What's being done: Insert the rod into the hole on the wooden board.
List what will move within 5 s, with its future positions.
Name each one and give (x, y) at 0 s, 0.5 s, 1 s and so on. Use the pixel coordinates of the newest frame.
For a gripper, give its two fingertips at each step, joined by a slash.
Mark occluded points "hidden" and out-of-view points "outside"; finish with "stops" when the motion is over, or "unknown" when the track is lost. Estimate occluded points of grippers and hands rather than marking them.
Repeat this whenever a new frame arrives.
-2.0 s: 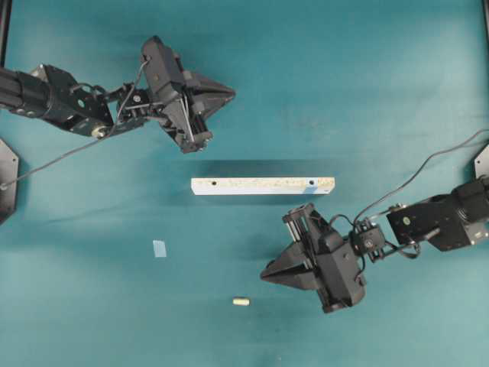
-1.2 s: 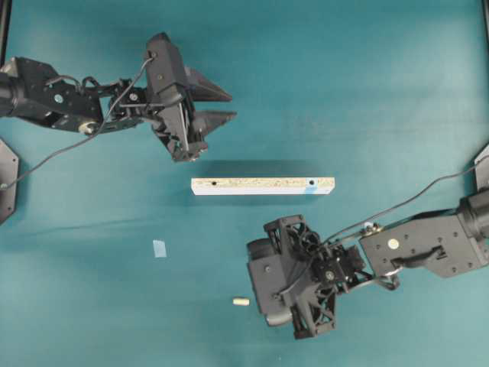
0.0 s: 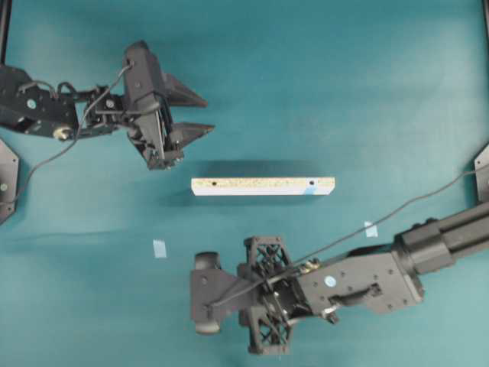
robot's left gripper: (206, 99)/(215, 133) (202, 100)/(212, 134) (201, 101)/(210, 135) (201, 101)/(210, 136) (201, 102)/(210, 136) (200, 102)/(210, 136) (200, 102)/(209, 137) (199, 104)/(208, 138) (199, 104)/(208, 138) (197, 106)/(206, 139) (196, 107)/(205, 141)
robot's right gripper: (231, 313)/(233, 289) (220, 314)/(222, 290) (224, 311)/(226, 288) (223, 312)/(226, 288) (221, 312)/(224, 289) (220, 312)/(223, 289) (219, 313)/(223, 291) (220, 306)/(221, 301) (220, 304)/(221, 299) (210, 296)/(211, 291) (233, 280)/(233, 275)

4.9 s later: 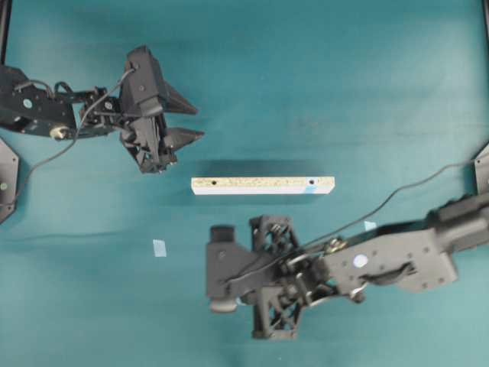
small wooden rod: hidden (256, 265) (282, 223) (297, 197) (305, 178) (311, 163) (306, 169) (306, 170) (303, 170) stops
robot's left gripper: (196, 107)/(205, 140) (194, 108)/(204, 141) (195, 108)/(204, 142) (194, 109)/(203, 142) (195, 108)/(204, 142) (194, 108)/(203, 142) (194, 109)/(203, 142) (195, 106)/(204, 140) (198, 137)/(201, 176) (191, 156)/(192, 196) (203, 167)/(204, 208)
robot's right gripper: (226, 289)/(226, 284) (248, 273)/(248, 268) (278, 226)/(278, 221) (303, 195)/(303, 191) (312, 174)/(311, 169) (313, 164)/(313, 159) (307, 170)/(307, 166) (307, 171)/(307, 167) (305, 171)/(305, 167) stops

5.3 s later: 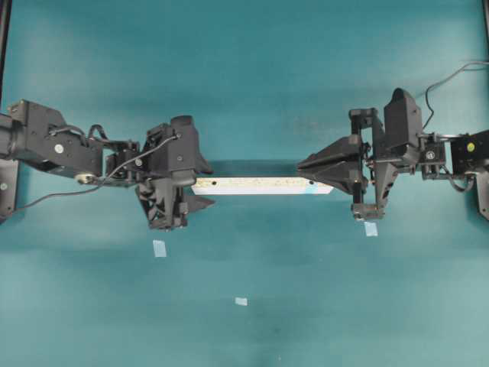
small wooden rod: (300, 169) (300, 170) (301, 171) (302, 171) (304, 173) (305, 174) (304, 175) (303, 176) (306, 175) (310, 175) (313, 176)
robot's left gripper: (212, 167)/(214, 207) (213, 161)/(216, 199) (214, 170)/(215, 196) (214, 175)/(214, 192) stops
robot's right gripper: (302, 171)/(302, 166) (302, 171)/(302, 167) (303, 173)/(303, 169) (303, 173)/(303, 169) (307, 172)/(307, 168) (307, 176)/(307, 171) (306, 175)/(306, 171) (305, 176)/(305, 172) (309, 176)/(309, 172) (312, 177)/(313, 173) (317, 177)/(318, 173)

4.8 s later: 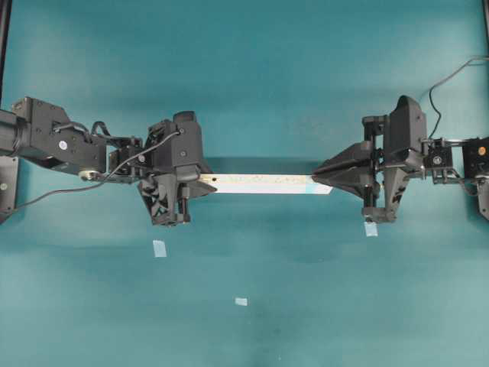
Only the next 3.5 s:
robot's right gripper: (317, 177)/(317, 173) (316, 179)/(316, 175) (314, 182)/(314, 178) (313, 185)/(313, 181) (312, 184)/(312, 180) (314, 184)/(315, 180) (308, 192)/(310, 171) (315, 198)/(316, 157)

